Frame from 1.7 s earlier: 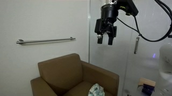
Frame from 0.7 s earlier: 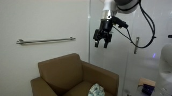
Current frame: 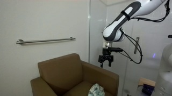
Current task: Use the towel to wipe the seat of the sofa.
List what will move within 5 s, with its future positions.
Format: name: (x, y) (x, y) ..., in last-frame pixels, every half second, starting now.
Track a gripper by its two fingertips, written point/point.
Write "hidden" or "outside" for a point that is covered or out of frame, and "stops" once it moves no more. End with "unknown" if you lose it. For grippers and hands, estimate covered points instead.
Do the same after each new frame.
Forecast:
patterned towel: (96, 91) (96, 91) (96, 91) (96, 91) (96, 91) (96, 91) (96, 92) (96, 92) (95, 92) (92, 92) (86, 91)
gripper: (109, 67)/(102, 67) (109, 69)/(102, 70) (109, 80)/(104, 84) (106, 88)/(101, 92) (104, 88)/(100, 91) (99, 84)/(95, 86) (97, 88)/(93, 89) (96, 89)/(94, 90) (96, 92)/(96, 93) (93, 92)/(92, 92) (83, 87)/(82, 87)

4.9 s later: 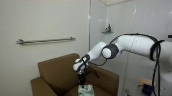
patterned towel: (86, 91) (88, 92) (89, 93) (92, 94) (94, 95) (94, 95) (94, 95) (93, 95) (92, 94) (90, 93) (89, 92)
gripper: (84, 87)/(83, 88) (85, 89)/(84, 89) outside outside (102, 95)/(102, 95) outside outside outside outside (88, 88)/(86, 89) (88, 90)/(86, 91)

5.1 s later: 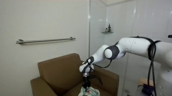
patterned towel: (89, 92) (92, 94) (95, 95) (95, 94) (92, 92) (90, 91) (92, 92) (95, 93) (95, 94) (90, 90) (86, 89)
gripper: (88, 91)/(87, 91) (89, 95)/(88, 95) outside outside (88, 87)/(87, 88) (89, 89)/(88, 90) outside outside (93, 92)/(92, 93) (88, 87)/(86, 88) (84, 86)/(83, 87)

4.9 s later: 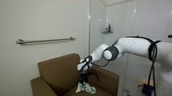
patterned towel: (85, 88) (88, 90) (91, 92) (93, 94) (91, 93) (86, 86) (89, 89) (93, 93) (97, 95) (97, 94) (88, 88)
gripper: (85, 85)/(83, 86) (85, 91)/(84, 92) (89, 95)/(88, 95) outside (89, 93)/(88, 93) (85, 83)/(84, 84) (88, 90)/(87, 91) (91, 95)/(90, 95) outside outside (86, 85)/(85, 85)

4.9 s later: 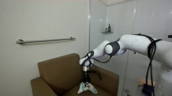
patterned towel: (87, 88) (91, 91) (95, 94) (99, 95) (103, 95) (101, 95) (95, 94) (90, 91) (86, 89) (86, 88) (86, 87)
gripper: (88, 86)/(86, 87) (87, 86)/(86, 87) (94, 95)/outside outside outside outside (96, 95)/(95, 95) (95, 94)/(94, 94) (86, 87)/(84, 87) (84, 90)/(83, 91) (85, 84)/(83, 85)

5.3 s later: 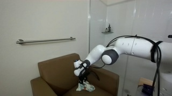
patterned towel: (85, 87) (86, 88) (87, 91) (92, 95) (93, 91) (92, 89) (91, 90) (91, 91) (91, 92) (92, 92) (92, 93)
gripper: (85, 84)/(84, 85) (86, 88)/(84, 89) (87, 91)/(85, 92) outside (95, 93)/(94, 94) (87, 78)/(86, 79) (89, 86)/(88, 87) (89, 91)/(88, 92) outside outside (91, 90)/(89, 92)

